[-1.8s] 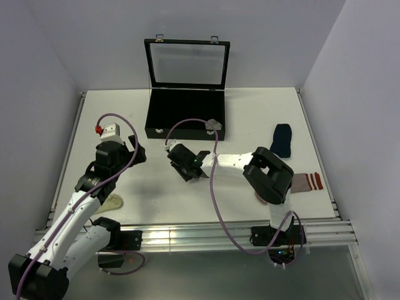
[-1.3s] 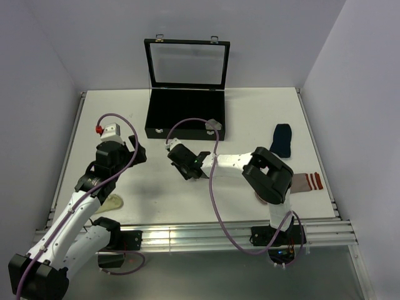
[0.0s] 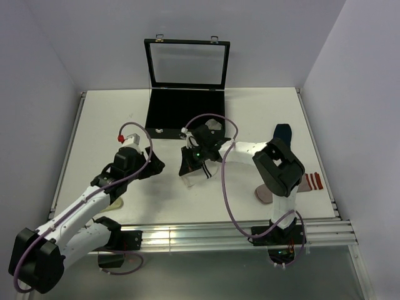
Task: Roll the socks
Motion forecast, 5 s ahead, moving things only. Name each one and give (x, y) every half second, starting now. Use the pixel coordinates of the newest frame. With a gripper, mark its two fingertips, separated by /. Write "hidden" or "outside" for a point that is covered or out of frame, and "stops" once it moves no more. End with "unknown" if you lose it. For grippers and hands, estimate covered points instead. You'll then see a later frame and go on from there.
robot's left gripper: (149, 168)/(163, 164) (157, 172)/(169, 169) (164, 170)/(175, 166) (176, 170)/(183, 168) (170, 171)/(176, 168) (156, 165)/(163, 161) (154, 167)/(163, 163) (154, 167)/(163, 163) (156, 168)/(164, 164) (158, 170)/(166, 167) (160, 173)/(168, 170)
robot's right gripper: (180, 174)/(180, 174) (186, 176)/(186, 176) (186, 177)/(186, 177) (186, 178)/(186, 178) (184, 179)/(187, 177) (184, 183)/(189, 178) (188, 185)/(193, 180) (187, 185)/(190, 182) (185, 185)/(185, 185) stops

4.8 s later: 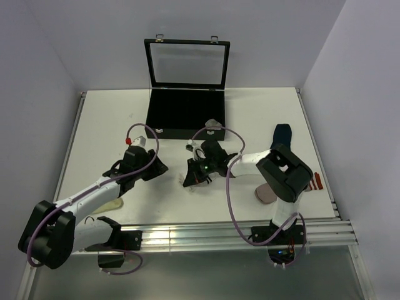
robot's left gripper: (159, 172)/(167, 168) (161, 174)/(169, 171) (170, 176)/(178, 175) (176, 180)/(183, 179) (181, 179)/(187, 179) (185, 179)/(185, 179) stops
robot's right gripper: (184, 185)/(184, 185) (187, 185)/(187, 185) (189, 183)/(189, 183) (189, 183)/(189, 183) (189, 183)/(189, 183) (190, 183)/(190, 183) (190, 175)/(193, 174) (187, 182)/(192, 179) (193, 180)/(193, 180) stops

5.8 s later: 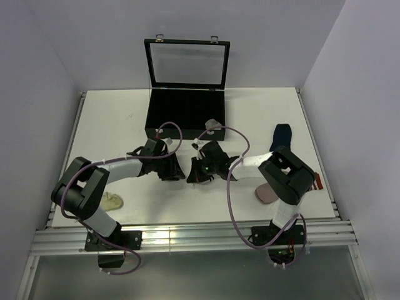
robot's left gripper: (178, 179)/(184, 177) (181, 177)/(181, 177) (181, 176)/(181, 176) (180, 176)/(180, 176) (180, 176)/(180, 176) (180, 176)/(180, 176) (179, 177)/(179, 177) (179, 177)/(179, 177) (179, 177)/(179, 177) (179, 176)/(179, 176) (172, 175)/(175, 173)

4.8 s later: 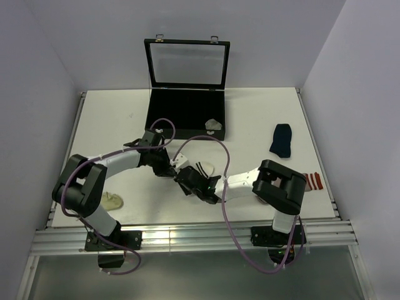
robot's left gripper: (176, 175)/(176, 175) (167, 174)/(177, 167) (171, 175)/(178, 171) (174, 181)/(180, 178) (178, 179)/(178, 179) (178, 177)/(178, 177) (178, 177)/(178, 177) (178, 175)/(179, 175) (169, 173)/(179, 168) (174, 177)/(182, 174) (178, 180)/(180, 179)
robot's right gripper: (183, 183)/(183, 183) (185, 187)/(185, 187) (187, 186)/(187, 186) (187, 186)/(187, 186) (188, 182)/(191, 181) (183, 179)/(187, 176) (183, 184)/(187, 180) (184, 182)/(184, 182) (186, 183)/(186, 183) stops

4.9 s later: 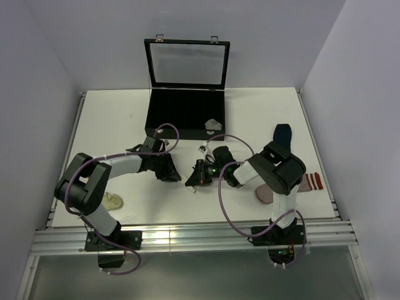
robot's left gripper: (178, 180)/(180, 179) (178, 179)/(180, 178) (178, 178)/(180, 178) (178, 178)/(181, 177) (174, 177)/(184, 172) (176, 175)/(184, 171) (179, 177)/(183, 175) (182, 176)/(182, 176) (182, 175)/(182, 175) (182, 175)/(182, 175) (177, 176)/(184, 172)
robot's right gripper: (186, 184)/(187, 184) (189, 179)/(193, 177) (182, 183)/(186, 180) (187, 184)/(188, 183) (188, 182)/(188, 182) (187, 183)/(187, 183) (187, 183)/(187, 183) (189, 180)/(193, 180) (182, 181)/(188, 177) (185, 185)/(190, 180) (186, 182)/(186, 182)

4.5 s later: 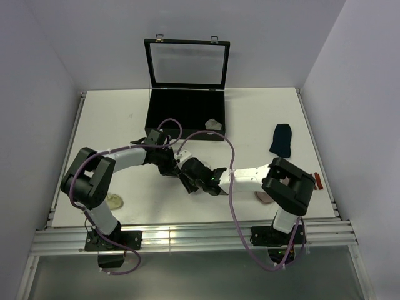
robot's left gripper: (182, 175)/(182, 175) (177, 176)/(184, 172) (173, 175)/(184, 169) (177, 175)/(184, 171) (180, 178)/(183, 177) (182, 177)/(182, 177) (181, 175)/(181, 175) (182, 174)/(182, 174) (171, 172)/(181, 166) (172, 172)/(181, 167) (179, 177)/(184, 173)

